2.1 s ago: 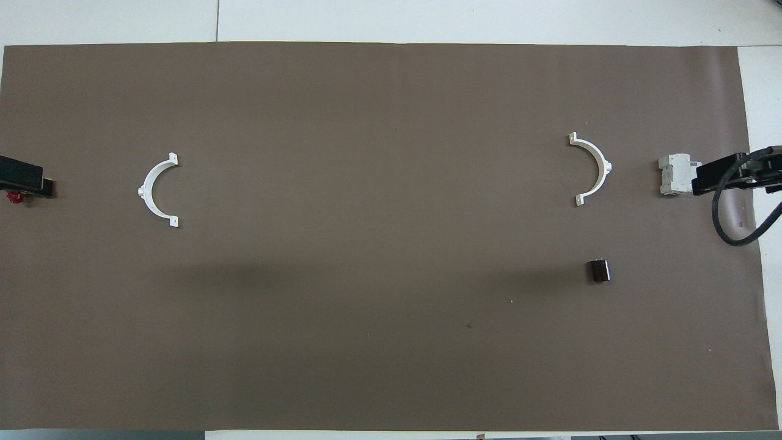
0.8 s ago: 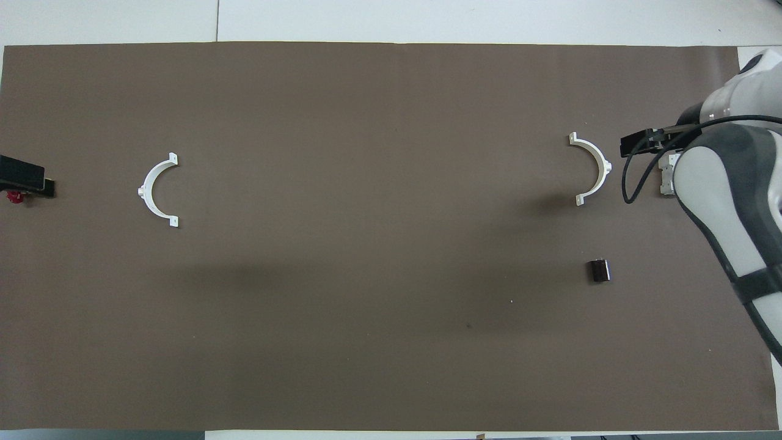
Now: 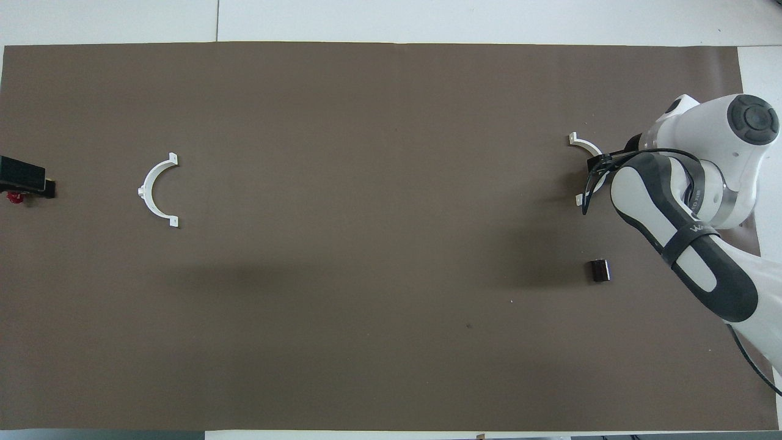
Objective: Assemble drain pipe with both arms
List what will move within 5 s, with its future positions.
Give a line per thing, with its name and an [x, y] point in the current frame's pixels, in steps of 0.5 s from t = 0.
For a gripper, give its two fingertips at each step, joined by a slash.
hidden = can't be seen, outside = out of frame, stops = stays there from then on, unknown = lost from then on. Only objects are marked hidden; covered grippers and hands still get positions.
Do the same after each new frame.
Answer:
white half-ring pipe clamp: [591, 169] [588, 171] [516, 156] [439, 184] [446, 192] [440, 198] [425, 205] [410, 211] stops
white half-ring pipe clamp: [159, 191] [159, 191] [159, 191] [159, 191] [159, 191] [159, 191] [159, 191] [159, 191] [165, 187] [178, 178] [236, 166]
robot's left gripper: [46, 189]/outside [46, 189]/outside [47, 190]/outside [48, 191]/outside [78, 176]/[20, 181] [113, 182]/[64, 186] [143, 180]/[98, 182] [158, 189]/[124, 189] [149, 189]/[140, 189] [163, 178]/[153, 178] [225, 166]/[215, 166]
robot's right gripper: [622, 164]/[590, 169] [606, 168]/[597, 170] [541, 155]/[531, 155] [457, 185]/[447, 185] [462, 193]/[453, 193] [456, 199]/[447, 199] [441, 207]/[432, 208] [426, 210]/[417, 211] [422, 210]/[413, 212] [424, 210]/[414, 210] [439, 201]/[405, 203]

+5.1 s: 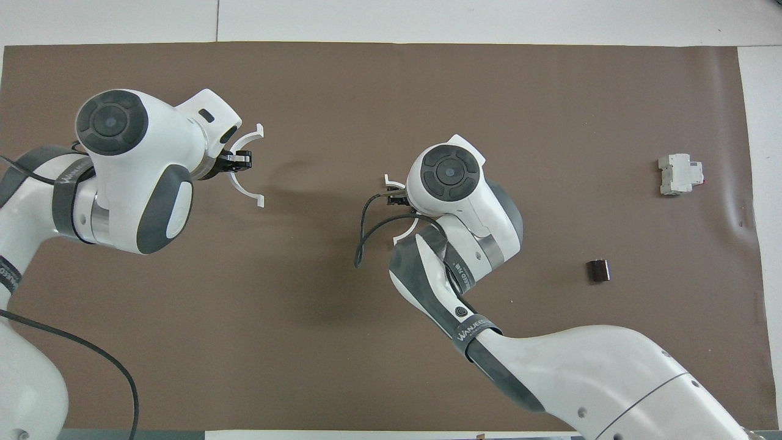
white half-ring pipe clamp: [244, 165] [295, 173] [341, 187] [355, 202] [362, 208] [370, 209] stops
robot's left gripper: [235, 165]/[224, 165] [304, 166]/[294, 167] [333, 186]/[323, 186] [348, 208]/[338, 208] [354, 206]/[345, 206] [359, 209]/[349, 210] [363, 214]/[354, 214] [360, 208]/[350, 209] [359, 207]/[350, 207] [360, 207]/[351, 207] [369, 206]/[342, 207]
robot's right gripper: [442, 197]/[404, 199] [574, 169]/[514, 166] [691, 206]/[621, 206] [688, 209]/[620, 208] [695, 210]/[627, 209] stops

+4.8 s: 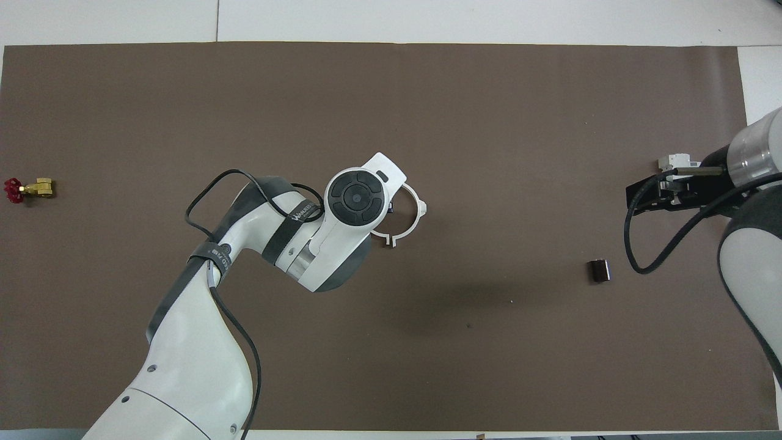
white half-ring pipe clamp: [370, 209] [370, 209] [370, 209] [370, 209] [370, 209] [378, 210] [384, 210] stops
robot's left gripper: [362, 207]/[350, 207] [358, 192]/[327, 194] [342, 180]/[312, 185] [335, 192]/[331, 193] [338, 196]/[338, 196] [350, 202]/[342, 202] [365, 200]/[324, 203] [297, 173]/[252, 180] [193, 164]/[142, 169] [107, 176]/[50, 182] [48, 171]/outside
robot's right gripper: [701, 210]/[633, 208] [700, 210]/[632, 208] [700, 210]/[632, 208] [700, 210]/[632, 208] [700, 210]/[633, 208] [700, 210]/[633, 208] [700, 210]/[633, 208] [700, 209]/[633, 208] [708, 206]/[641, 203] [724, 201]/[657, 198] [722, 201]/[655, 199]

